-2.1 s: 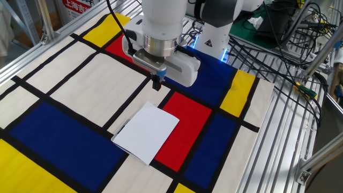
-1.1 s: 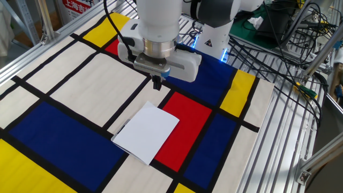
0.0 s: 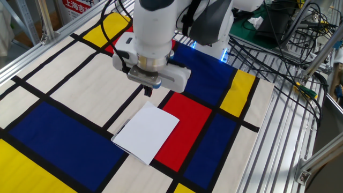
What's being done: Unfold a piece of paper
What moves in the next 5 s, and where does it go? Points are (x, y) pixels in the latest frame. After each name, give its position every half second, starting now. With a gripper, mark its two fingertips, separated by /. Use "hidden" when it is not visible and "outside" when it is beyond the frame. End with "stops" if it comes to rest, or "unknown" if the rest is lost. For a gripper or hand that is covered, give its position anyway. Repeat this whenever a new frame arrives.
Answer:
gripper: (148, 96)/(148, 96) (147, 99)/(147, 99) (145, 100)/(145, 100) (145, 101)/(145, 101) (148, 101)/(148, 101) (148, 101)/(148, 101) (148, 101)/(148, 101) (148, 99)/(148, 99) (144, 106)/(144, 106) (138, 106)/(138, 106) (142, 108)/(142, 108)

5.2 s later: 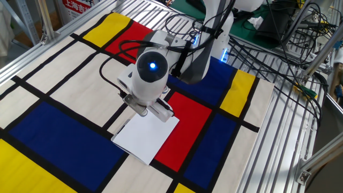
gripper: (142, 107)/(142, 107) (141, 108)/(141, 108) (142, 107)/(142, 107) (142, 107)/(142, 107) (144, 106)/(144, 106) (145, 104)/(145, 104) (145, 104)/(145, 104) (145, 104)/(145, 104) (138, 92)/(153, 107) (136, 93)/(152, 106) (139, 96)/(154, 109)

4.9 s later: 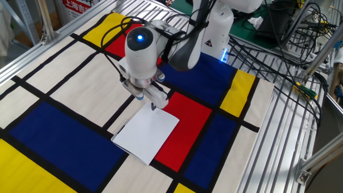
gripper: (138, 95)/(153, 108) (141, 99)/(156, 112) (142, 100)/(157, 113) (144, 103)/(158, 115) (145, 104)/(159, 117) (145, 104)/(159, 117) (145, 104)/(159, 117) (151, 110)/(152, 111) (152, 112)/(152, 112) (156, 113)/(156, 113) (161, 114)/(161, 114)

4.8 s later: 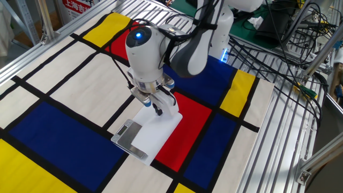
gripper: (159, 114)/(159, 114) (163, 114)/(163, 114) (171, 114)/(171, 114) (176, 115)/(176, 115) (181, 117)/(181, 117) (187, 116)/(187, 116) (187, 120)/(187, 120) stops

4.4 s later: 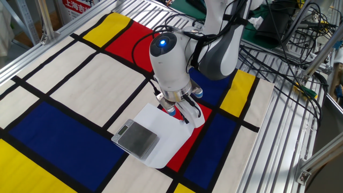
gripper: (187, 121)/(187, 121) (187, 122)/(187, 122) (188, 121)/(188, 121) (188, 122)/(188, 122) (188, 121)/(188, 121) (188, 121)/(188, 121) (188, 121)/(188, 121) (188, 121)/(188, 121) (181, 114)/(195, 129) (185, 117)/(196, 130) (186, 118)/(196, 130)

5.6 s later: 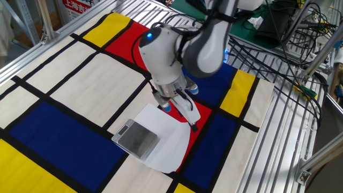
white paper sheet: (155, 139) (157, 139) (158, 139) (159, 140) (162, 143) (164, 145) stops
gripper: (183, 117)/(195, 130) (182, 116)/(195, 130) (185, 115)/(198, 129) (188, 110)/(202, 124) (185, 112)/(199, 127) (183, 112)/(198, 128) (183, 112)/(198, 128) (183, 112)/(198, 128) (183, 112)/(198, 128) (190, 120)/(190, 120) (192, 121)/(192, 121)

